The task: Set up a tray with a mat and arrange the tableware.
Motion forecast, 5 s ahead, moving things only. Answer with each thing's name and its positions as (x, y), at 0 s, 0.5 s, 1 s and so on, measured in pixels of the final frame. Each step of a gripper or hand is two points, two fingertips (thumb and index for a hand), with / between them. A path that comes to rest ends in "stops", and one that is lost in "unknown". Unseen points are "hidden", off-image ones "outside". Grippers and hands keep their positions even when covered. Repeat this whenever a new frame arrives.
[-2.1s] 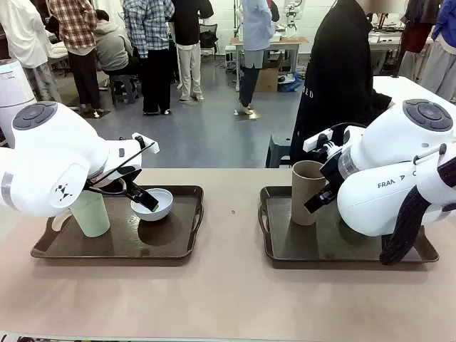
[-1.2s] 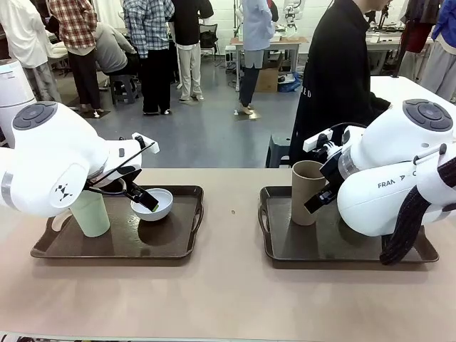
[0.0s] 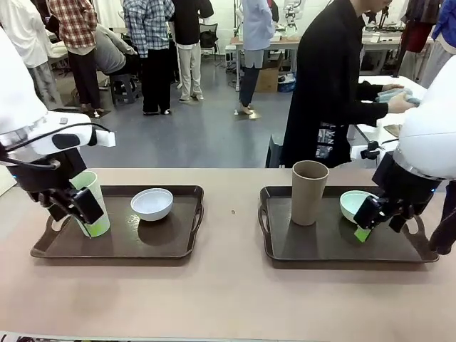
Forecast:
light blue cloth mat: (399, 98) (380, 106) (339, 112) (304, 120) (264, 121) (224, 122) (184, 123) (163, 134) (145, 145) (141, 150) (135, 150)
hand on the left: (406, 93)/(416, 105) (381, 96)/(386, 111) (334, 101)/(336, 115) (292, 106)/(286, 118) (256, 106)/(251, 117) (220, 106)/(215, 115) (185, 106)/(179, 114) (160, 120)/(153, 126) (138, 133)/(130, 137) (128, 139)/(118, 144) (122, 138)/(111, 142)
hand on the right: (395, 90)/(404, 88) (378, 97)/(386, 96) (340, 102)/(348, 104) (308, 110)/(316, 115) (270, 112)/(278, 119) (233, 114)/(240, 122) (195, 116)/(202, 125) (180, 131)/(187, 138) (167, 143)/(174, 149) (163, 143)/(171, 149) (157, 143)/(166, 149)
robot's left gripper: (98, 232)/(67, 218) (96, 211)/(69, 208) outside outside/(4, 202) outside stops
robot's right gripper: (390, 230)/(358, 237) (396, 218)/(369, 216) outside stops

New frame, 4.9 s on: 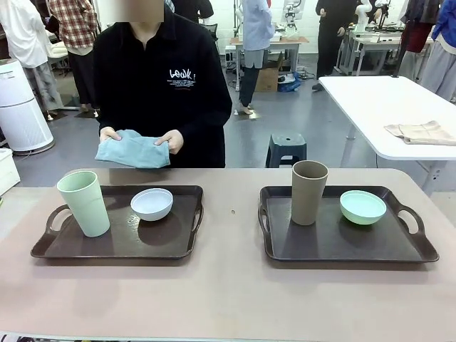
light blue cloth mat: (133, 150) (140, 148) (145, 144) (144, 138) (144, 132) (144, 131) (144, 134) (145, 137) (151, 133) (156, 128) (155, 128)
hand on the left: (120, 138)/(110, 143) (127, 136)/(116, 141) (131, 132)/(120, 136) (129, 124)/(119, 129) (128, 115)/(118, 121) (133, 111)/(125, 117) (143, 110)/(138, 115) (153, 109)/(150, 114) (141, 104)/(138, 110) (125, 99)/(123, 106) (119, 96)/(118, 103)
hand on the right: (155, 143)/(165, 150) (163, 141)/(172, 147) (168, 137)/(177, 144) (167, 131)/(176, 139) (167, 125)/(176, 134) (167, 118)/(174, 128) (166, 111)/(169, 119) (166, 103)/(165, 111) (167, 108)/(169, 115) (171, 115)/(176, 121) (188, 118)/(189, 125)
robot's left gripper: outside outside outside outside outside outside (12, 149)/(26, 137) (9, 147)/(26, 132) outside/(16, 149) outside/(20, 144) (6, 188)/(31, 174)
robot's right gripper: outside outside outside (398, 152)/(398, 148) (430, 163)/(431, 155) (290, 127)/(260, 113) (211, 108)/(173, 91) (214, 123)/(174, 116) (201, 141)/(159, 142) (204, 136)/(164, 137) (198, 156)/(163, 160)

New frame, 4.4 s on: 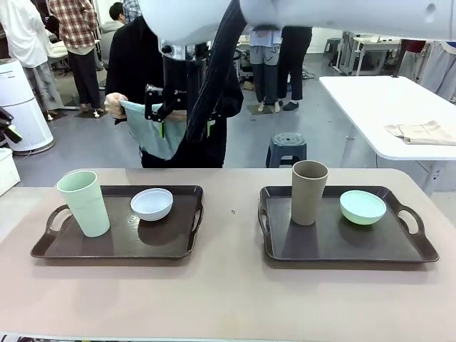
light blue cloth mat: (157, 128) (155, 128) (154, 127) (154, 130) (156, 125) (157, 116) (156, 119) (155, 120) (166, 121) (175, 121) (176, 120)
hand on the left: (127, 99)/(124, 107) (120, 97)/(119, 104) (113, 94)/(114, 101) (125, 89)/(126, 96) (136, 88)/(136, 95) (136, 90)/(136, 97) (136, 88)/(137, 94) (142, 91)/(138, 98) outside outside (141, 96)/(137, 103)
hand on the right: (168, 114)/(173, 120) (184, 117)/(186, 124) (201, 120)/(200, 128) outside outside outside outside outside outside outside (207, 108)/(213, 113)
robot's left gripper: outside/(20, 140) (2, 186)/(28, 173) (32, 186)/(51, 172) (44, 194)/(62, 177) (44, 197)/(64, 179) (51, 213)/(74, 192) (68, 207)/(86, 186) (77, 213)/(96, 192) (82, 217)/(101, 197) (85, 218)/(102, 199) (97, 210)/(97, 210)
robot's right gripper: (204, 134)/(163, 135) (200, 154)/(164, 157) (195, 163)/(161, 166) (193, 164)/(160, 167) (194, 165)/(161, 168) (196, 172)/(163, 176) (191, 185)/(159, 189) (189, 194)/(158, 199) (189, 199)/(158, 204) (181, 200)/(164, 203) (173, 202)/(171, 202)

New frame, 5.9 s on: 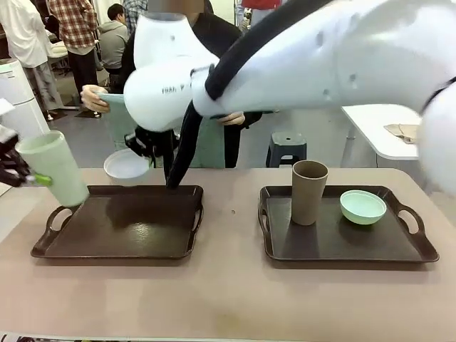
light green cup: (55, 168) (30, 140) (34, 146) (34, 145) (33, 145) (33, 145) (40, 149) (56, 162) (73, 174) (87, 184) (92, 188)
pale blue bowl: (128, 167) (128, 150) (126, 152) (126, 151) (125, 151) (125, 151) (127, 157) (132, 170) (137, 184) (146, 199) (150, 204)
light blue cloth mat: (167, 132) (134, 177) (118, 212) (118, 225) (118, 231) stops
hand on the left: (107, 91)/(108, 103) (64, 171)/(61, 178) (10, 234)/(1, 237) (57, 198)/(50, 204) outside outside outside outside outside outside outside
hand on the right: (217, 117)/(219, 121) (196, 176)/(194, 185) (190, 220)/(182, 232) (200, 194)/(199, 203) (208, 174)/(209, 181) (214, 160)/(214, 165) (215, 150)/(214, 154) (209, 148)/(208, 153) (203, 145)/(201, 152) (205, 147)/(206, 152) outside
robot's left gripper: (54, 185)/(74, 165) (23, 153)/(44, 131) (31, 163)/(52, 142) (31, 161)/(51, 140) (31, 161)/(51, 140) (31, 161)/(51, 140) (31, 161)/(51, 140) (57, 178)/(74, 159) (81, 193)/(95, 176) (85, 198)/(99, 180) (93, 199)/(105, 182)
robot's right gripper: (154, 166)/(152, 167) (154, 147)/(152, 147) (153, 150)/(151, 150) (152, 149)/(150, 149) (152, 149)/(150, 149) (152, 149)/(150, 149) (152, 149)/(150, 149) (163, 165)/(161, 165) (163, 189)/(161, 189) (167, 196)/(165, 196) (172, 201)/(171, 201)

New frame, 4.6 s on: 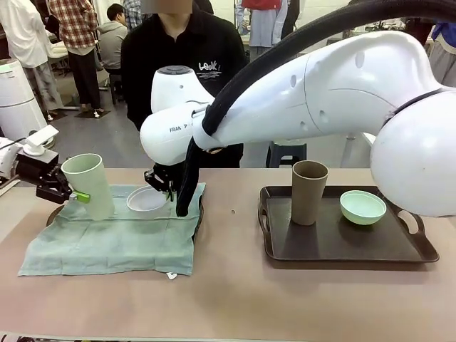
hand on the left: outside outside outside outside (247, 135)/(244, 140) (302, 132)/(299, 138) (358, 129)/(355, 135) (407, 122)/(406, 130) (415, 123)/(418, 130) (420, 128)/(426, 133) (422, 123)/(427, 133)
hand on the right: (208, 149)/(210, 152) outside outside outside outside outside (343, 116)/(350, 117) (363, 114)/(368, 112) (377, 113)/(383, 110) outside outside
robot's left gripper: (88, 199)/(101, 181) (94, 200)/(105, 183) (95, 203)/(106, 187) (88, 205)/(98, 188) (54, 211)/(64, 194) (34, 180)/(34, 165) (46, 171)/(30, 157) (39, 172)/(26, 158) (40, 172)/(27, 158) (38, 171)/(26, 157) (38, 148)/(33, 155)
robot's right gripper: (169, 198)/(167, 199) (172, 202)/(171, 202) (184, 202)/(161, 203) (184, 196)/(162, 197) (190, 182)/(164, 182) (198, 167)/(168, 169) (218, 162)/(186, 166) (212, 163)/(181, 167) (212, 163)/(181, 167) (225, 157)/(194, 160) (310, 154)/(279, 142)

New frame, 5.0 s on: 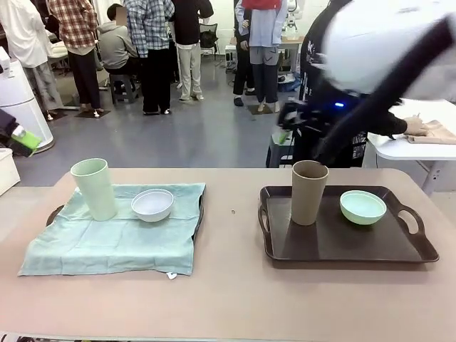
beige cloth mat: (428, 133) hidden (387, 110) (370, 114) (343, 120) (320, 127) (312, 133) (325, 138) (330, 140) (328, 139) (316, 132)
hand on the left: (422, 123)/(427, 133) outside (397, 100)/(396, 110) (375, 102)/(376, 113) (340, 107)/(342, 119) (310, 114)/(311, 126) (299, 122)/(296, 133) (309, 126)/(305, 137) (314, 128)/(309, 138) (312, 126)/(307, 136) (303, 115)/(303, 127)
hand on the right: outside outside (388, 106)/(404, 105) (372, 109)/(384, 111) (344, 112)/(352, 120) (327, 121)/(331, 129) (327, 130)/(330, 137) (342, 134)/(345, 141) (349, 136)/(352, 144) (346, 137)/(351, 145) (333, 136)/(335, 145)
robot's left gripper: (38, 148)/(33, 155) (41, 136)/(39, 149) (17, 133)/(30, 159) (6, 132)/(24, 163) (31, 113)/(33, 145) (42, 119)/(41, 151) (14, 118)/(18, 154) outside outside stops
robot's right gripper: (310, 154)/(279, 142) (326, 160)/(300, 142) (409, 136)/(392, 105) (435, 132)/(416, 101) outside/(450, 141) outside outside outside outside stops

